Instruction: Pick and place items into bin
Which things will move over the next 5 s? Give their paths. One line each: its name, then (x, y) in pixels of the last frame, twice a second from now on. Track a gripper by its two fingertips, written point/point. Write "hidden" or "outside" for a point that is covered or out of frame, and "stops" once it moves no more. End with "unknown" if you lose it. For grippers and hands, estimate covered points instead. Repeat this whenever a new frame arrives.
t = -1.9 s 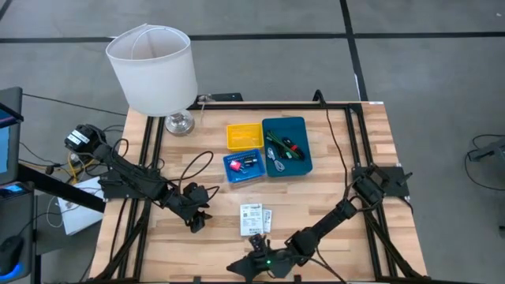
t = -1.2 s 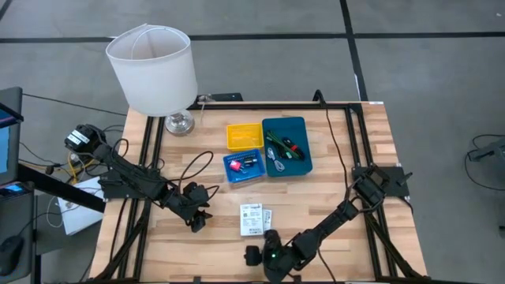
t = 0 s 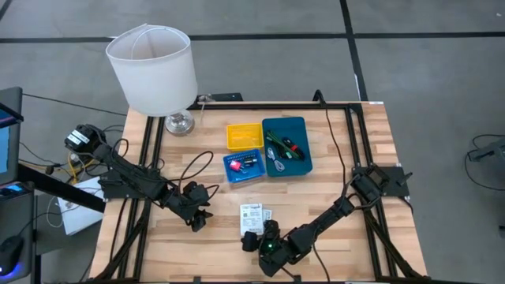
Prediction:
robot's right gripper: (241, 239)/(251, 241) (245, 244)/(254, 245) (247, 245)/(257, 247) (248, 245)/(258, 246) (257, 242)/(269, 242) (251, 238)/(262, 239) (232, 262)/(240, 258) (236, 233)/(236, 221) (301, 186)/(298, 175) (292, 179)/(294, 172) (284, 220)/(284, 215)

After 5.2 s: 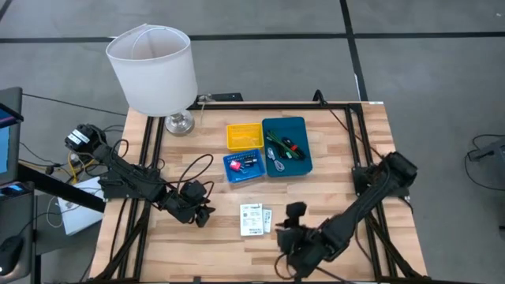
robot's right gripper: (277, 229)/(276, 225) (261, 250)/(261, 246) (262, 251)/(262, 247) (266, 247)/(266, 240) (263, 238)/(261, 225) (262, 256)/(260, 243) (261, 248)/(259, 238) (258, 244)/(256, 235) (254, 236)/(253, 227) (253, 234)/(252, 226) (253, 231)/(253, 227)

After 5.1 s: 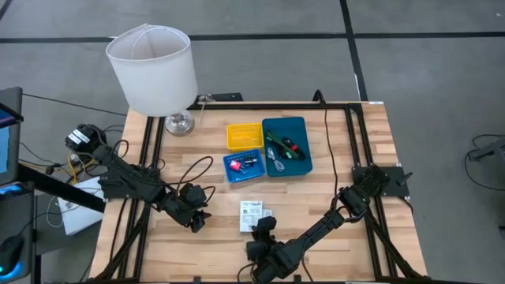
white printed packet: (251, 216) (251, 220) (252, 224) (252, 227) stops
robot's left gripper: (208, 206)/(211, 215) (208, 206)/(211, 215) (208, 207)/(211, 216) (208, 208)/(211, 216) (208, 208)/(211, 216) (208, 208)/(211, 216) (210, 209)/(213, 218) (213, 216)/(215, 225) stops
robot's right gripper: (253, 231)/(253, 227) (252, 232)/(252, 232) (253, 236)/(253, 235) (256, 243)/(256, 243) (256, 244)/(256, 244) (257, 245)/(257, 238) (258, 240)/(260, 232) (260, 256)/(262, 248) (270, 257)/(274, 252) (257, 267)/(261, 265) (256, 257)/(262, 255)

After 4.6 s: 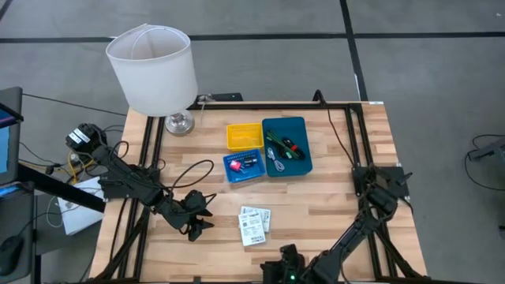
white printed packet: (252, 229) (252, 229) (252, 229) (252, 229) (252, 229) (251, 229) (247, 228) (245, 229) (245, 215) (245, 179) (244, 144)
robot's right gripper: (259, 265)/(264, 263) (254, 256)/(262, 254) (258, 250)/(269, 248) (255, 242)/(266, 241) (253, 243)/(265, 241) (251, 239)/(263, 238) (250, 238)/(259, 237) (254, 238)/(255, 238) (253, 244)/(253, 244) (259, 199)/(259, 199) (258, 148)/(258, 148)

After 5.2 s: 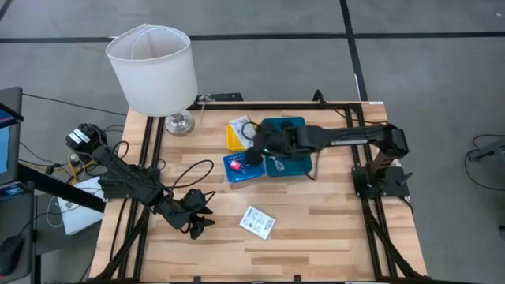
robot's left gripper: (213, 214)/(215, 223) (215, 205)/(219, 212) (215, 203)/(219, 210) (215, 203)/(219, 209) (215, 203)/(219, 210) (215, 208)/(218, 216) (216, 206)/(219, 214) (215, 211)/(219, 216) (226, 237)/(229, 242) (226, 236)/(230, 240) (228, 232)/(232, 237)
robot's right gripper: (258, 140)/(258, 140) (261, 135)/(261, 135) (263, 132)/(263, 132) (262, 136)/(264, 129) (257, 149)/(260, 140) (258, 203)/(263, 197) (279, 208)/(284, 204) (278, 213)/(282, 208) (278, 213)/(281, 208) (286, 227)/(287, 220) (277, 239)/(274, 231)

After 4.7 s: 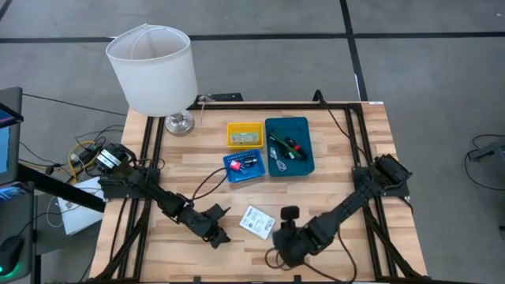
white printed packet: (257, 222) (257, 222) (256, 222) (255, 222) (254, 222) (254, 217) (255, 202) (257, 187) (257, 151) (255, 129) (245, 124)
robot's right gripper: (279, 236)/(278, 229) (276, 235)/(272, 228) (272, 232)/(265, 225) (270, 229)/(264, 223) (269, 232)/(267, 230) (263, 231)/(263, 231) (263, 222)/(263, 222) (264, 201)/(264, 201) (264, 163)/(264, 163) (267, 135)/(267, 135) (251, 135)/(251, 135)

